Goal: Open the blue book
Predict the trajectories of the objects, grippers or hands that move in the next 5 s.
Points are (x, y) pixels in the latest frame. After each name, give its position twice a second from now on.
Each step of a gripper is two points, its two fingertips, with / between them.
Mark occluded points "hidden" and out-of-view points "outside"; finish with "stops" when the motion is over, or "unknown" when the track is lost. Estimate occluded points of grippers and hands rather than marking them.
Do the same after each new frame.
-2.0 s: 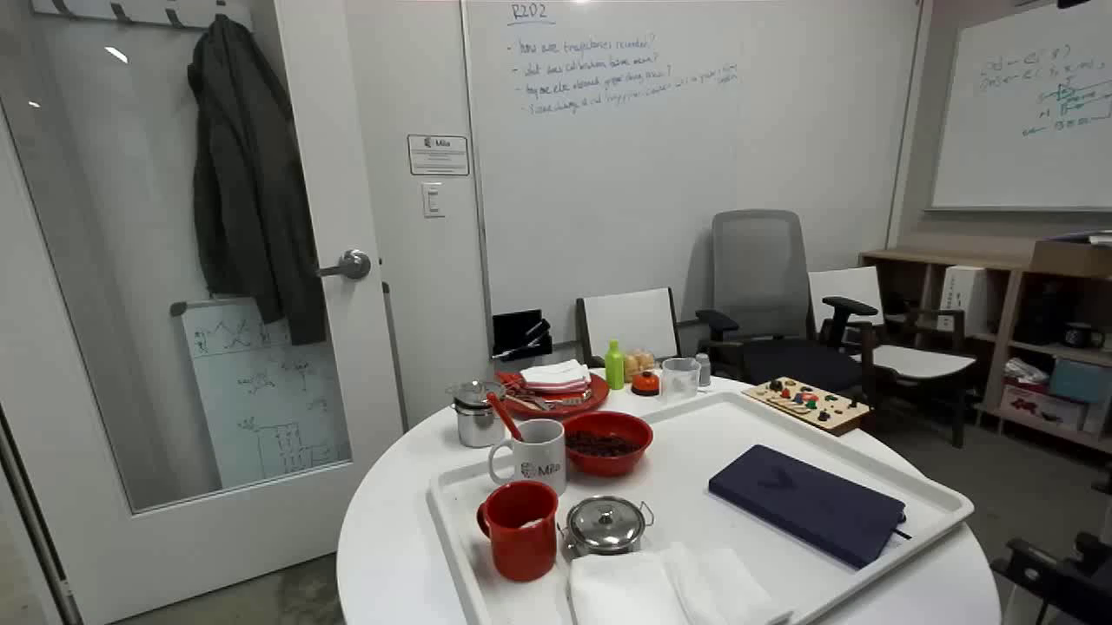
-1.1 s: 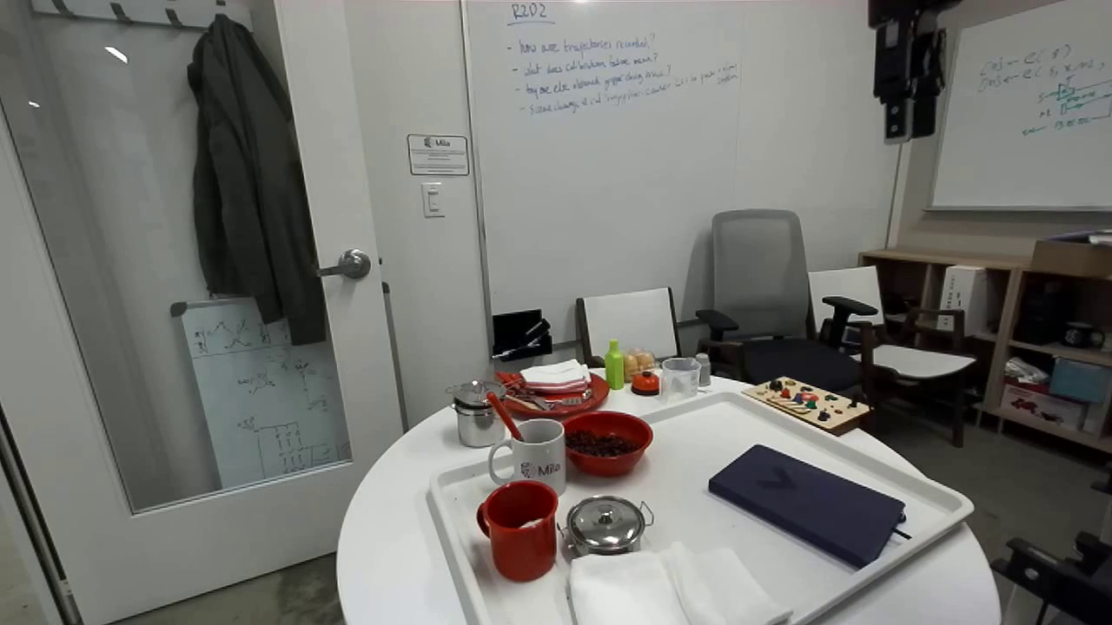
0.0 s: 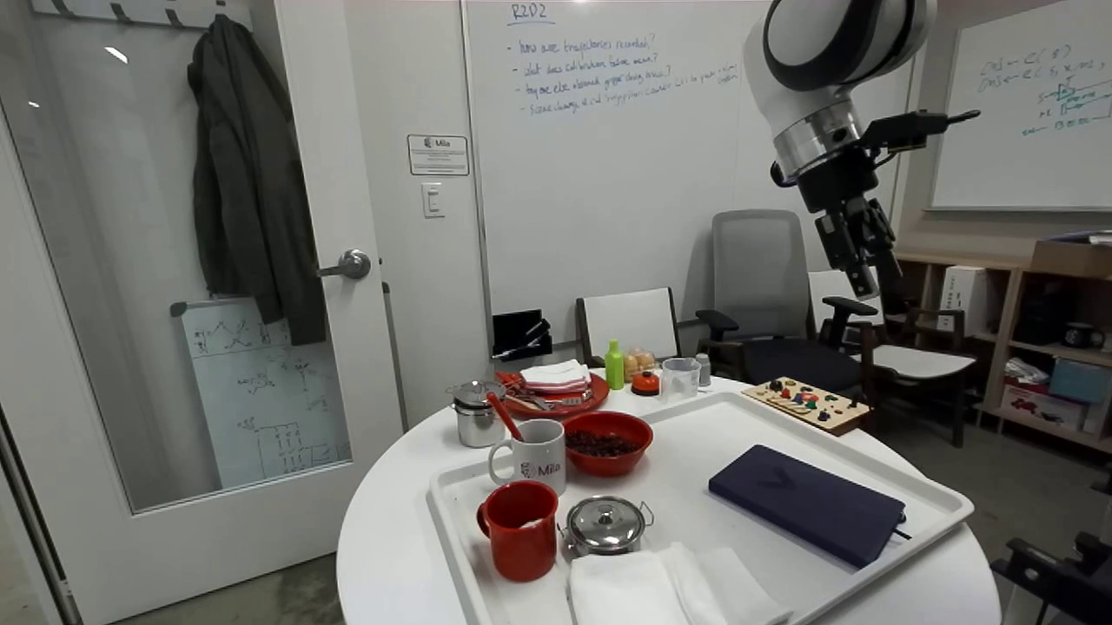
gripper: (892, 281)/(869, 299) (876, 356)/(866, 365) (869, 425)/(861, 421) (849, 429)/(839, 429) (848, 444)/(828, 444) (844, 477)/(824, 471) (839, 477)/(819, 472) (834, 477)/(815, 473) (833, 477)/(814, 473) (826, 476)/(808, 472) (820, 474)/(802, 470)

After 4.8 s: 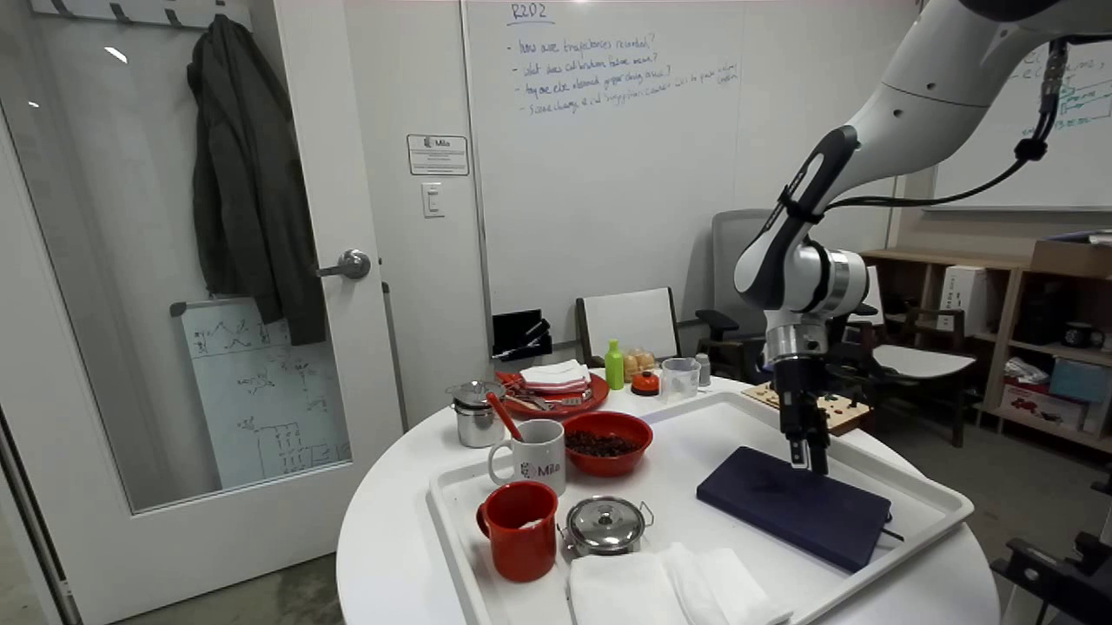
blue book: (792, 505) (788, 503) (782, 499) (780, 495) (780, 490) (779, 487) (778, 486) (776, 488) (774, 493) (773, 500) (773, 504)
gripper: (822, 476)/(804, 472) (815, 467)/(798, 463) (804, 455)/(791, 455) (799, 445)/(792, 448) (787, 440)/(791, 447) (769, 446)/(788, 455) (762, 444)/(790, 452) (754, 446)/(787, 454) (741, 463)/(761, 472) (726, 478)/(724, 494) (717, 485)/(706, 505)

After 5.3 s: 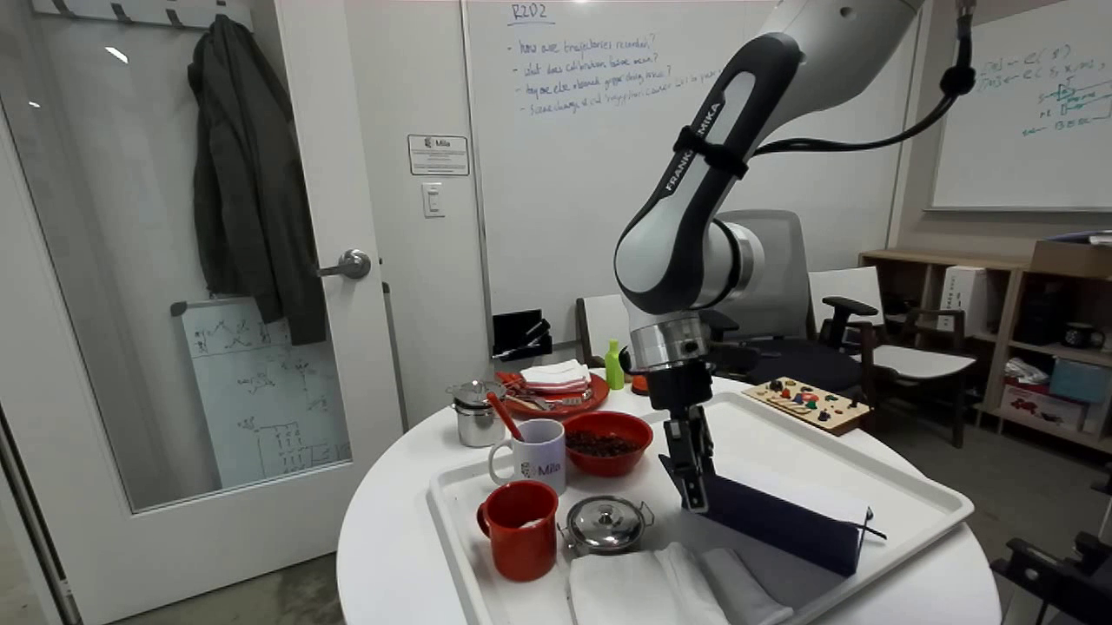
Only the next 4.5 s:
blue book: (773, 507) (774, 510) (774, 513) (773, 515) (771, 519) stops
gripper: (710, 489)/(701, 512) (700, 500)/(696, 527) (705, 507)/(707, 535) (706, 512)/(714, 538) (716, 525)/(730, 544) (718, 536)/(733, 549) (716, 549)/(730, 561) (714, 545)/(726, 555) (726, 518)/(736, 522) (727, 478)/(735, 482)

